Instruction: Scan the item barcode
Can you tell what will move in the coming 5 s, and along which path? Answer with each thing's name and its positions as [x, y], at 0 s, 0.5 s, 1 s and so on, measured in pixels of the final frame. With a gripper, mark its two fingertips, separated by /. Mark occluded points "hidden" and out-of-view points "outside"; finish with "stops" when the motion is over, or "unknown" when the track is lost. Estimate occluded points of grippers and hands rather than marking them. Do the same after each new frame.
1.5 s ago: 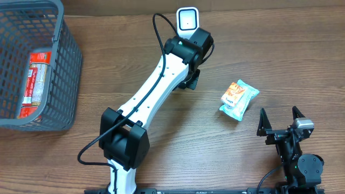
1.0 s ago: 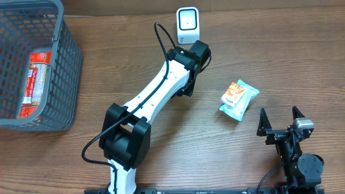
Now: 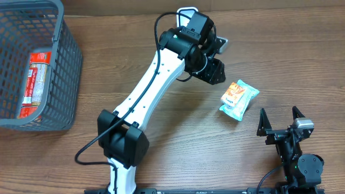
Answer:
small orange tissue packet: [233, 94] [233, 94] [233, 94] [233, 94] [233, 94] [230, 93] [216, 90] [184, 87] hidden hidden hidden
robot's left gripper: [212, 76]/[223, 80] [222, 91]/[231, 95] [228, 95]/[233, 97] [227, 95]/[233, 98] [227, 94]/[234, 97] [231, 98]/[231, 98] [214, 93]/[214, 93] [176, 88]/[176, 88] [174, 102]/[174, 102] [173, 101]/[176, 102] [171, 101]/[180, 103]

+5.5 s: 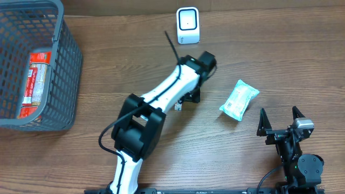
robot's left gripper: [168, 96]/[188, 99] [173, 100]/[186, 101] [176, 104]/[183, 105] [175, 103]/[186, 104] [181, 97]/[184, 98] [181, 93]/[187, 94] [176, 97]/[190, 98] [182, 109]/[189, 109] [183, 103]/[190, 103] [180, 104]/[191, 103] [178, 72]/[203, 72]

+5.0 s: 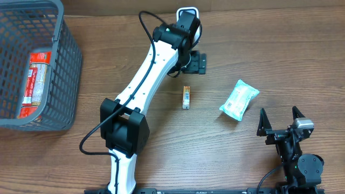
light teal pouch: [239, 100] [239, 100] [239, 100] [239, 100] [239, 100] [240, 100] [235, 97] [226, 91] [220, 90] [217, 93] [216, 101]
robot's left gripper: [178, 72]/[203, 72] [211, 83]/[231, 91] [223, 92]/[237, 98] [227, 97]/[239, 103] [229, 102]/[235, 105] [231, 104]/[232, 104] [225, 99]/[225, 99] [221, 93]/[221, 93] [209, 90]/[209, 90] [208, 95]/[208, 95] [212, 106]/[212, 106]

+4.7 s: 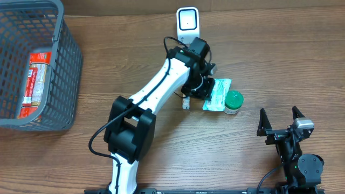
light teal pouch: [217, 94] [216, 105] [216, 109] stops
jar with green lid: [233, 102] [235, 103] [236, 103] [236, 103] [236, 103] [237, 103] [241, 103] stops
robot's left gripper: [209, 99]/[209, 99] [210, 106]/[210, 106] [211, 104]/[211, 104] [214, 109]/[214, 109] [218, 101]/[218, 101] [223, 101]/[223, 101] [232, 105]/[232, 105] [222, 107]/[222, 107] [211, 108]/[211, 108] [217, 105]/[217, 105] [219, 114]/[219, 114]

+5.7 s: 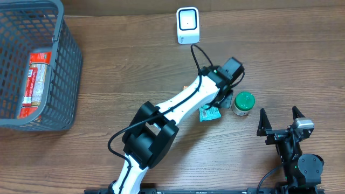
spaghetti pack with orange ends: [36, 86] [36, 86] [36, 86] [36, 86] [36, 86] [36, 86] [37, 85] [41, 75] [21, 54] [56, 53] [118, 73]
thin red stick sachet: [30, 87] [30, 87] [30, 87] [30, 87] [30, 87] [30, 87] [32, 83] [37, 75] [17, 53] [50, 51] [113, 71]
robot's left gripper: [217, 104]/[217, 104] [170, 39]/[182, 37] [34, 32]/[60, 14] outside/[16, 46] [12, 86]/[38, 76] [25, 90]/[49, 84] [38, 86]/[45, 84] [41, 80]/[45, 79] [9, 26]/[13, 24] [43, 39]/[45, 37] [141, 72]/[143, 72]

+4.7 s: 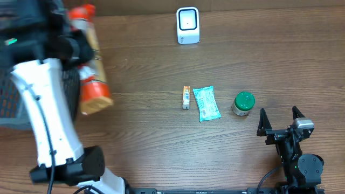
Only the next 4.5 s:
spaghetti pack with orange ends: [89, 59] [137, 83] [166, 98] [167, 101] stops
thin red stick sachet: [82, 58] [133, 80] [160, 96] [152, 102] [149, 104] stops
robot's left gripper: [90, 55]/[92, 53] [154, 89]/[156, 88] [166, 96]/[168, 96] [156, 100]/[176, 97] [153, 96]/[173, 94] [127, 89]/[151, 81] [103, 97]/[125, 85] stops

